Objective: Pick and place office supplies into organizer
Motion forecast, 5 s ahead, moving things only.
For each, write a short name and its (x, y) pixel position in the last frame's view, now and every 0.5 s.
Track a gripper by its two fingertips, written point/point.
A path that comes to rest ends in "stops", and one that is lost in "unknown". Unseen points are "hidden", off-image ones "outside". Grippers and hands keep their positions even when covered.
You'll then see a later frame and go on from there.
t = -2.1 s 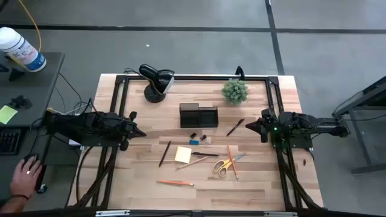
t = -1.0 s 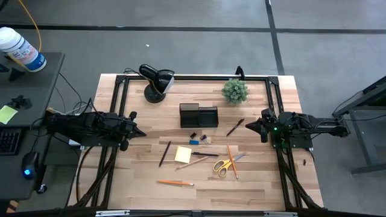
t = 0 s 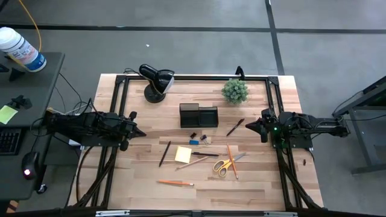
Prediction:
robot's left gripper: (146, 136)/(146, 136) (147, 130)/(147, 130) (147, 115)/(147, 115) (137, 99)/(137, 99) (157, 111)/(157, 111) (162, 107)/(162, 107) (160, 95)/(160, 95) (173, 105)/(173, 105) (176, 99)/(176, 99) (182, 97)/(182, 97) (187, 86)/(187, 86)
robot's right gripper: (245, 126)/(245, 126) (245, 126)/(245, 125) (263, 89)/(263, 89) (251, 94)/(251, 94) (242, 90)/(242, 90) (233, 103)/(233, 103) (231, 98)/(231, 98) (226, 91)/(226, 91) (213, 92)/(214, 92) (201, 108)/(201, 108) (204, 119)/(204, 119)

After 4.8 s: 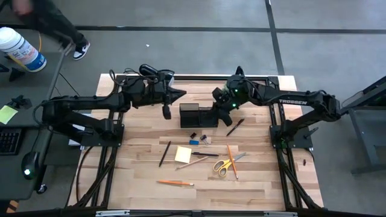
orange pencil: (233, 162) (233, 162) (233, 162) (233, 162) (233, 162) (233, 162) (233, 162) (233, 162) (233, 162) (235, 160) (230, 145)
robot's right gripper: (203, 119)/(203, 118) (212, 128)/(212, 128) (221, 135)/(221, 135) (229, 146)/(229, 146) (225, 152)/(230, 147) (225, 149)/(230, 145) (225, 147)/(229, 144) (227, 149)/(231, 146) (226, 152)/(231, 149) (228, 151)/(228, 151) (220, 141)/(221, 141)

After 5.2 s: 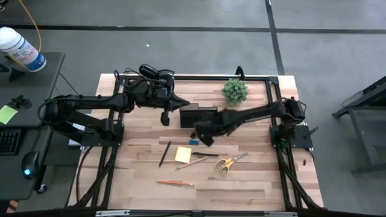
orange pencil: (225, 136) (204, 104) hidden (188, 99) (187, 102) (180, 104) stops
robot's left gripper: (189, 104)/(189, 104) (172, 105)/(172, 106) (168, 101)/(168, 101) (168, 101)/(168, 101) (168, 101)/(168, 101) (168, 100)/(168, 100) (168, 107)/(168, 107) (168, 109)/(168, 109) (160, 135)/(160, 135) (163, 155)/(163, 155) (170, 172)/(170, 172)
robot's right gripper: (214, 126)/(214, 126) (195, 91)/(196, 91) (179, 83)/(179, 82) (182, 92)/(182, 92) (182, 96)/(184, 95) (177, 101)/(181, 97) (193, 107)/(194, 102) (208, 138)/(210, 133) (213, 155)/(214, 151) (213, 158)/(214, 153) (213, 158)/(214, 153)

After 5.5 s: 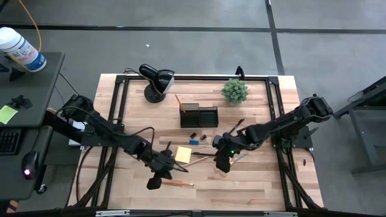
robot's left gripper: (171, 180)/(171, 180) (175, 172)/(175, 172) (175, 171)/(175, 171) (175, 169)/(176, 174) (176, 167)/(176, 171) (176, 166)/(176, 170) (176, 166)/(177, 170) (177, 167)/(178, 171) (177, 169)/(177, 172) (176, 170)/(176, 170) (174, 165)/(175, 165)
robot's right gripper: (214, 161)/(215, 156) (214, 160)/(215, 155) (213, 157)/(215, 151) (215, 156)/(216, 150) (215, 155)/(216, 150) stops

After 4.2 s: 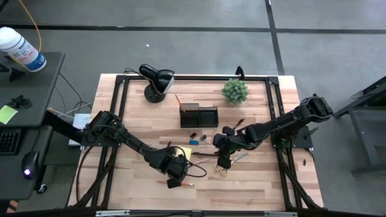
pale wooden pencil: (194, 165) (193, 164) (192, 160) (191, 141) (190, 122) (185, 106) (181, 98) (180, 99) (179, 100) (180, 101) hidden
robot's left gripper: (176, 170)/(176, 171) (174, 168)/(174, 168) (173, 163)/(174, 163) (170, 152)/(170, 152) (171, 124)/(171, 124) (167, 102)/(167, 102) (164, 87)/(164, 87) (165, 87)/(165, 87) stops
robot's right gripper: (214, 154)/(215, 148) (214, 153)/(215, 148) (217, 150)/(218, 145) (223, 137)/(224, 131) stops

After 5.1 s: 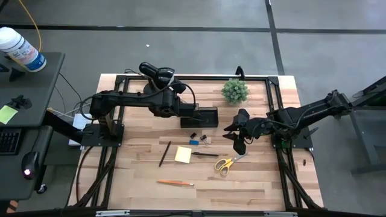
robot's left gripper: (167, 89)/(167, 89) (167, 90)/(166, 90) (167, 91)/(166, 93) (169, 101)/(167, 103) (176, 148)/(175, 150) (162, 167)/(161, 168) (156, 172)/(156, 172) (153, 176)/(153, 177) (144, 182)/(144, 182) (145, 179)/(145, 179) (146, 179)/(146, 179)
robot's right gripper: (223, 136)/(224, 131) (223, 136)/(224, 131) (223, 136)/(224, 131) (223, 136)/(224, 131) (223, 138)/(223, 133) (219, 166)/(218, 160) (204, 185)/(204, 178) (191, 191)/(192, 184) (192, 190)/(192, 185) (192, 187)/(193, 181) (192, 186)/(192, 180)

